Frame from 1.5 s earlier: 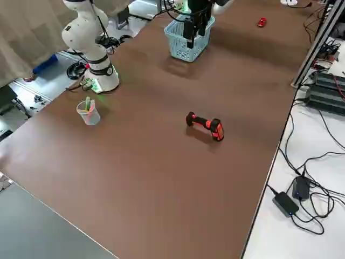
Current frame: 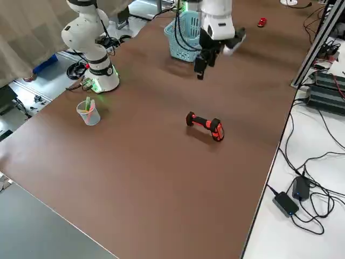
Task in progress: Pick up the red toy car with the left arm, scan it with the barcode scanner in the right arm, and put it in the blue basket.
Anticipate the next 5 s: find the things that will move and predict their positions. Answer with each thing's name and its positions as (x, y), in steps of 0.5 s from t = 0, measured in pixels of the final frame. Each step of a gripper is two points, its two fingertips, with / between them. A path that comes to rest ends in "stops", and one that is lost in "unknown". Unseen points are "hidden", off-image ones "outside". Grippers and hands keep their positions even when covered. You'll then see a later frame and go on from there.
black and orange barcode scanner: (207, 125) (207, 125) (207, 125) (207, 125) (207, 125) (207, 125) (207, 125) (207, 125) (207, 124) (208, 122) (211, 114)
red toy car: (262, 22) (262, 22) (262, 22) (262, 22) (262, 22) (262, 22) (262, 22) (264, 20) (267, 17) (267, 13) (257, 10)
robot's left gripper: outside outside (278, 7)/(268, 3) (275, 14)/(265, 10) (273, 19)/(263, 15) (270, 22)/(261, 18) (268, 22)/(263, 20) (271, 20)/(265, 18) (274, 14)/(268, 13) (274, 15)/(267, 14) (265, 11)/(258, 9)
robot's right gripper: (201, 78)/(211, 66) (207, 104)/(216, 92) (208, 119)/(216, 107) (208, 126)/(216, 115) (205, 128)/(212, 117) (202, 128)/(208, 118) (199, 128)/(205, 119) (198, 127)/(203, 119) stops

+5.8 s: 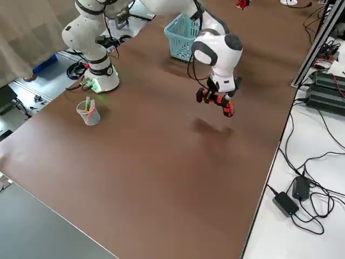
black and orange barcode scanner: (217, 101) (215, 72) (214, 44) (215, 22) (220, 10) (221, 7) (222, 6) (222, 13) (221, 31) (222, 52) (226, 79)
red toy car: (242, 4) hidden hidden hidden hidden hidden hidden hidden hidden (206, 13) (187, 19)
robot's left gripper: (249, 6)/(242, 4) (248, 6)/(241, 3) (246, 15)/(239, 12) (247, 14)/(240, 12) (245, 11)/(238, 9) (245, 10)/(237, 9) (243, 12)/(236, 10) (243, 12)/(236, 10) (235, 9)/(228, 7) (212, 16)/(206, 13) (192, 21)/(187, 17)
robot's right gripper: (208, 103)/(210, 99) (210, 68)/(213, 63) (209, 41)/(212, 35) (206, 19)/(209, 13) (210, 8)/(213, 1) (210, 5)/outside (213, 2)/outside (213, 3)/outside (211, 24)/(215, 18) (211, 53)/(215, 47) (216, 78)/(219, 73)

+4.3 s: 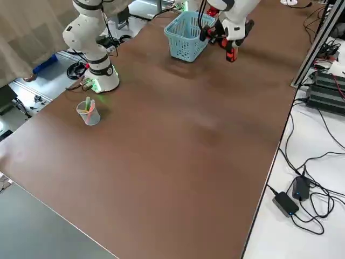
black and orange barcode scanner: (221, 42) (225, 69) (226, 96) (223, 124) (221, 130) (219, 136) stops
red toy car: (213, 11) (194, 17) (184, 24) (187, 33) hidden hidden hidden hidden hidden hidden hidden
robot's left gripper: (221, 12)/(215, 9) (198, 21)/(193, 17) (191, 24)/(187, 20) (194, 33)/(190, 29) (200, 37)/(196, 34) (199, 42)/(195, 38) (199, 43)/(194, 37) (201, 38)/(193, 31) (220, 14)/(210, 8) (249, 2)/outside outside
robot's right gripper: (211, 42)/(215, 36) (213, 67)/(217, 62) (212, 101)/(215, 96) (213, 125)/(216, 120) (211, 136)/(214, 131) (210, 139)/(213, 134) (210, 140)/(213, 135) (209, 141)/(213, 134) (212, 142)/(218, 131) (218, 130)/(225, 116) (221, 98)/(229, 84)

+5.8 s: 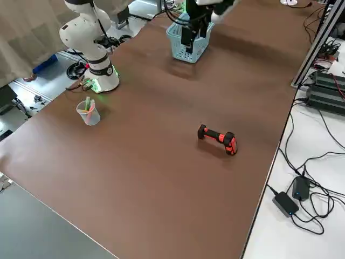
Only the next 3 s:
robot's right gripper: (190, 52)/(203, 38) (186, 31)/(199, 19) (180, 26)/(192, 13) (177, 26)/(190, 14) stops

